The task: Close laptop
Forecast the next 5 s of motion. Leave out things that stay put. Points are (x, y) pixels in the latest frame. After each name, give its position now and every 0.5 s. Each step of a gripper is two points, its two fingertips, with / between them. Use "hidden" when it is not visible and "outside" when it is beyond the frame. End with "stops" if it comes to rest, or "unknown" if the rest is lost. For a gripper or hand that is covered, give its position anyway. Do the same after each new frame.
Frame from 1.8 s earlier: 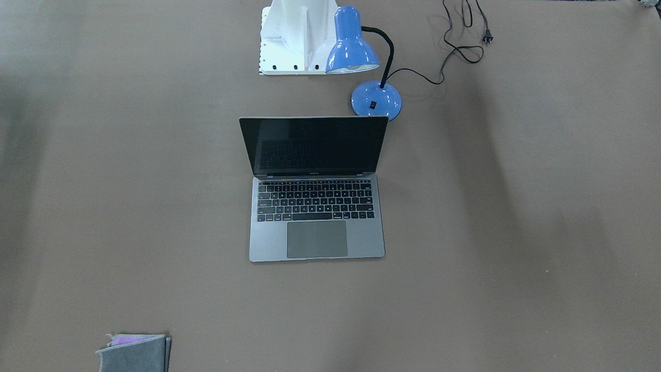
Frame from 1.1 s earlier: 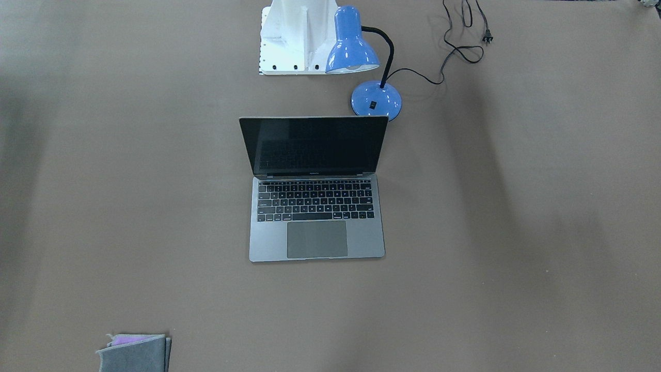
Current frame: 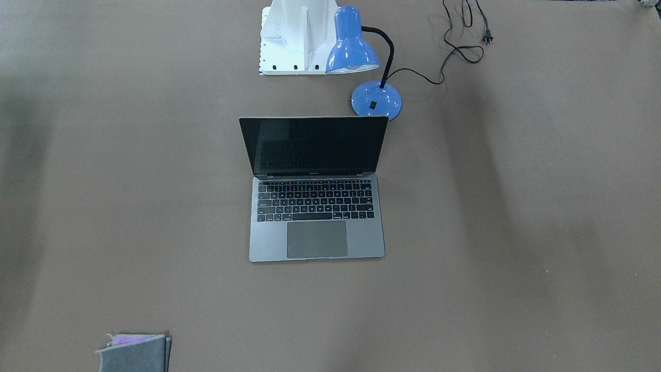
silver laptop: (315, 188) (315, 188) (315, 188) (315, 188) (315, 188) (315, 188) (315, 188) (315, 188) (315, 188) (315, 198) (316, 210)
robot's left gripper: outside outside (590, 170)/(553, 167) (487, 159)/(455, 154) (436, 147)/(433, 146) (409, 128)/(409, 128) (390, 111)/(390, 111) (367, 110)/(367, 110) (353, 113)/(353, 113) (358, 138)/(358, 138) (356, 167)/(356, 167)
robot's right gripper: outside outside (52, 180)/(11, 189) (131, 151)/(101, 161) (168, 123)/(164, 124) (189, 111)/(189, 111) (223, 98)/(223, 98) (253, 96)/(253, 96) (261, 116)/(261, 116) (267, 144)/(267, 144) (260, 172)/(260, 172)

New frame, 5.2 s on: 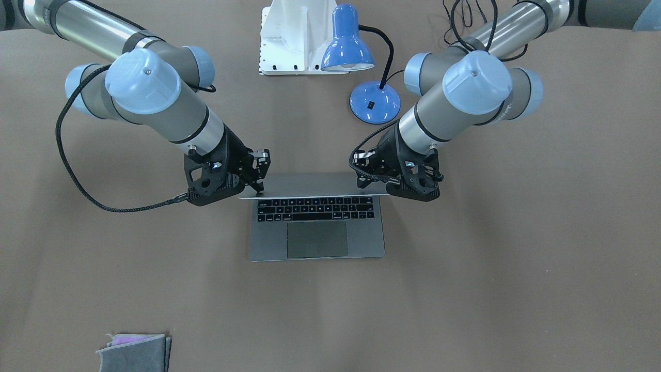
robot's left gripper: (359, 184)/(359, 184) (366, 216)/(366, 216) (365, 233)/(365, 233) (362, 241)/(362, 241) (362, 241)/(362, 241) (363, 239)/(362, 239) (442, 231)/(424, 231) (626, 225)/(585, 223) outside outside outside
robot's right gripper: (261, 187)/(261, 187) (268, 220)/(268, 220) (272, 241)/(272, 241) (273, 244)/(273, 244) (274, 244)/(274, 244) (268, 250)/(268, 250) (202, 255)/(181, 259) (41, 269)/outside outside outside outside

